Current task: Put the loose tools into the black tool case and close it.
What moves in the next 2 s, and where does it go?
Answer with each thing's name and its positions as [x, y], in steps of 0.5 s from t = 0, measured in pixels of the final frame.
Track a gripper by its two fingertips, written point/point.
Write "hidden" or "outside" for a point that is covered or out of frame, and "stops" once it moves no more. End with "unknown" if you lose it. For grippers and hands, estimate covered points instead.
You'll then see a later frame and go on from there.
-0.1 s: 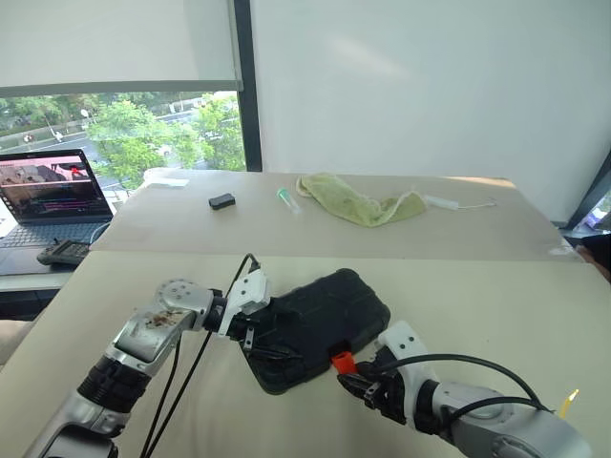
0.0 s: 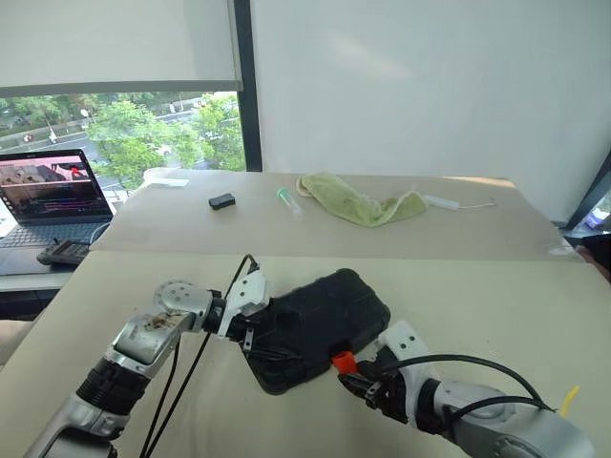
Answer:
left gripper: [303, 357]/[298, 313] [304, 358]/[299, 314] [305, 360]/[300, 316] [304, 358]/[298, 315] [298, 343]/[285, 305]
right gripper: [338, 376]/[348, 367] [339, 368]/[347, 361] [339, 361]/[346, 355] [346, 355]/[351, 349] [374, 353]/[384, 343]

